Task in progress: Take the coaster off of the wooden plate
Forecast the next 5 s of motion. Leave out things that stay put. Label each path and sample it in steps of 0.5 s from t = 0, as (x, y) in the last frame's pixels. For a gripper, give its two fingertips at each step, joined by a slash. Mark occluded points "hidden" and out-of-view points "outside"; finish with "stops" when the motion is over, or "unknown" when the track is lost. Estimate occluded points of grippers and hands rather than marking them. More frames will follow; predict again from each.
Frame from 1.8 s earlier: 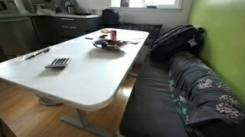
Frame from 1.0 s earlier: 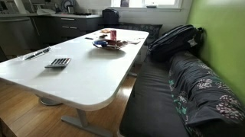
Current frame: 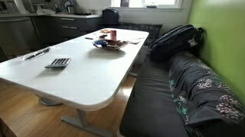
gripper: outside outside outside outside (79, 9)/(88, 11) (79, 8)/(88, 11) (92, 17)/(95, 15) (111, 36)/(108, 29) (112, 36)/(109, 29) (114, 49)/(113, 41) (115, 47)/(114, 40)

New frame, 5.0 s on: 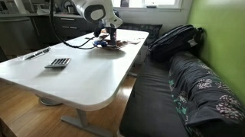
round coaster: (110, 43) (110, 43) (110, 43) (110, 43) (110, 43) (110, 43) (110, 43) (109, 42) (108, 36) (108, 30) (97, 33)
gripper: (115, 47)/(114, 40) (115, 46)/(114, 39) (116, 48)/(115, 41) (116, 47)/(115, 39) (116, 46)/(115, 39) (119, 47)/(118, 40) (118, 47)/(118, 43) (117, 43)/(117, 42) (120, 36)/(120, 35) (114, 28)/(114, 27) (92, 26)/(92, 25)

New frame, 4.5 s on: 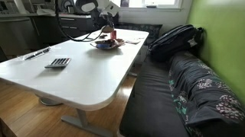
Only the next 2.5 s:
round coaster: (108, 29) (96, 33) (84, 37) (74, 41) (72, 45) (70, 48)
gripper: (113, 27)/(113, 26) (91, 27)/(90, 26) (82, 37)/(82, 36) (80, 40)/(79, 39) (76, 37)/(75, 36) (77, 43)/(75, 39)

